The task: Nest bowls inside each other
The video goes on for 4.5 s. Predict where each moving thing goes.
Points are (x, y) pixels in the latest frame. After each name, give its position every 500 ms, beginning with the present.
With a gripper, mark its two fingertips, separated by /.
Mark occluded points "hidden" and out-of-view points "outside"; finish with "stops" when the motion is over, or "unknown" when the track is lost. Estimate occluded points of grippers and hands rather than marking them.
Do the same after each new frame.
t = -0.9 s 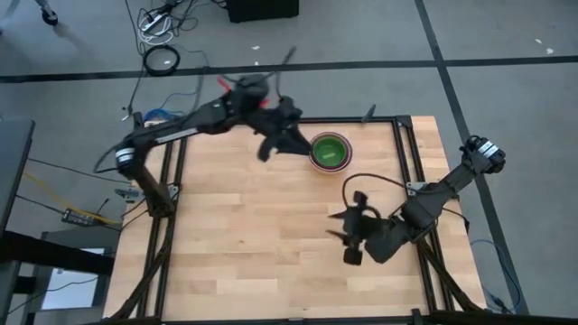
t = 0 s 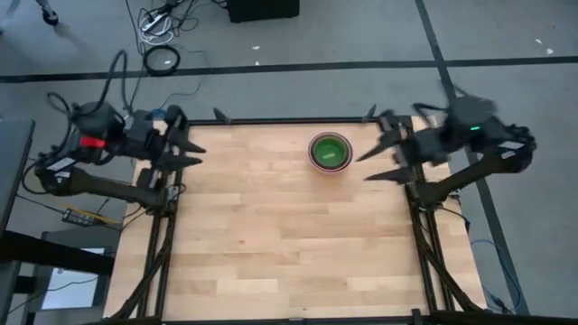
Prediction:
robot's left gripper: (206, 150)/(202, 159) (184, 163)/(181, 171) (190, 174)/(187, 181) (210, 179)/(208, 185) (226, 186)/(225, 192) stops
robot's right gripper: (364, 179)/(357, 163) (395, 179)/(388, 164) (409, 176)/(405, 163) (382, 191)/(379, 179) (361, 192)/(360, 182) (354, 180)/(355, 171) stops

